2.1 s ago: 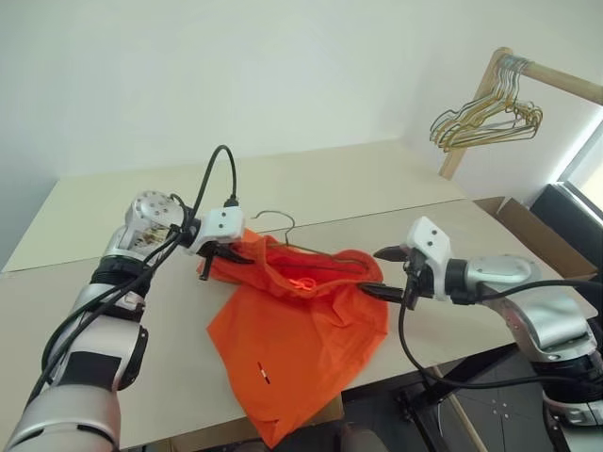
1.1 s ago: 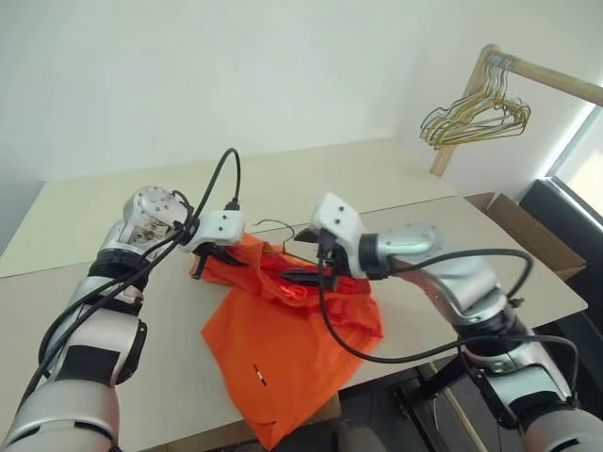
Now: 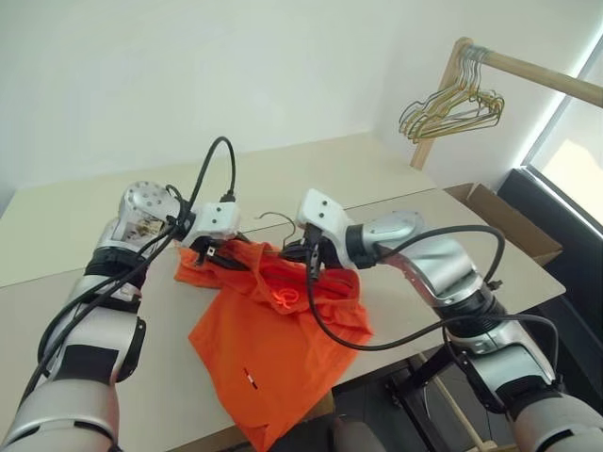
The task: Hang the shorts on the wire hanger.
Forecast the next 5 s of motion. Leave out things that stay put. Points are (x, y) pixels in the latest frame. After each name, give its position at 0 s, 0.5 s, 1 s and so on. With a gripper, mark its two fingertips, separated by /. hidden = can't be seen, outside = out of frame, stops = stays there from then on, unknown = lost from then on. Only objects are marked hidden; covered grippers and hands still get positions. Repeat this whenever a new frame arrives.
wire hanger: (281, 257) (282, 259) (283, 259) (286, 258) (288, 257) (290, 257) (293, 260) (294, 262) (295, 259) (293, 253) (294, 250)
left gripper: (251, 269)/(258, 250) (229, 271)/(240, 243) (219, 268)/(226, 252) (213, 266)/(215, 260) (210, 262)/(212, 257) (204, 255)/(204, 251) (181, 259)/(181, 255) (184, 267)/(191, 249) (219, 272)/(233, 239) (242, 280)/(255, 249) (247, 267)/(248, 263)
right gripper: (280, 255)/(282, 250) (280, 258)/(282, 254) (282, 258)/(285, 253) (285, 256)/(288, 251) (286, 255)/(289, 250) (288, 255)/(291, 250) (292, 260)/(294, 256) (293, 262)/(295, 258) (293, 259)/(295, 255) (292, 253)/(294, 249) (295, 247)/(299, 238)

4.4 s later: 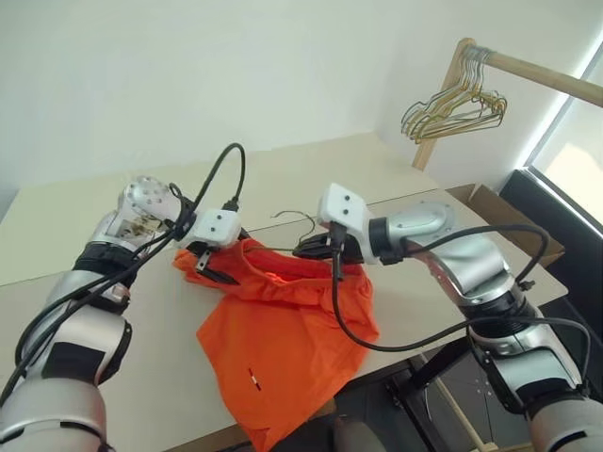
orange shorts: (281, 329) (284, 328) (285, 327) (286, 324) (287, 319) (290, 317) (299, 317) (308, 316) (368, 300) (450, 282) (532, 264)
wire hanger: (293, 253) (293, 250) (296, 249) (296, 243) (294, 238) (295, 237) (321, 231) (346, 224) hidden hidden hidden
left gripper: (240, 283)/(256, 246) (247, 267)/(248, 264) (249, 265)/(250, 261) (250, 263)/(251, 259) (247, 258)/(248, 254) (247, 257)/(248, 253) (252, 242)/(251, 221) (258, 227)/(254, 189) (272, 189)/(260, 151) (289, 166)/(272, 130) (307, 142)/(284, 109)
right gripper: (292, 253)/(294, 250) (291, 250)/(294, 246) (311, 237)/(320, 208) (362, 288)/(374, 248) (343, 284)/(361, 248) (339, 279)/(343, 274) (353, 287)/(356, 283) (367, 296)/(370, 292) (429, 285)/(432, 281) (513, 272)/(515, 268) (596, 259)/(598, 255)

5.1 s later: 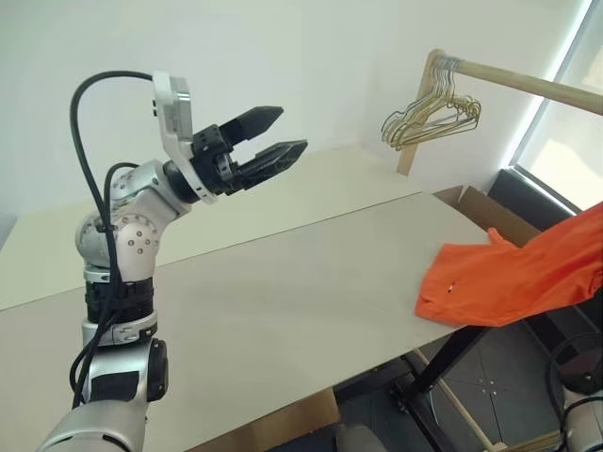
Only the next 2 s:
orange shorts: (541, 265) (549, 274) (552, 288) (555, 293) (557, 296)
left gripper: (307, 143)/(284, 109) (308, 146)/(284, 111) (307, 150)/(282, 113) (300, 162)/(276, 125) (283, 187)/(255, 153)

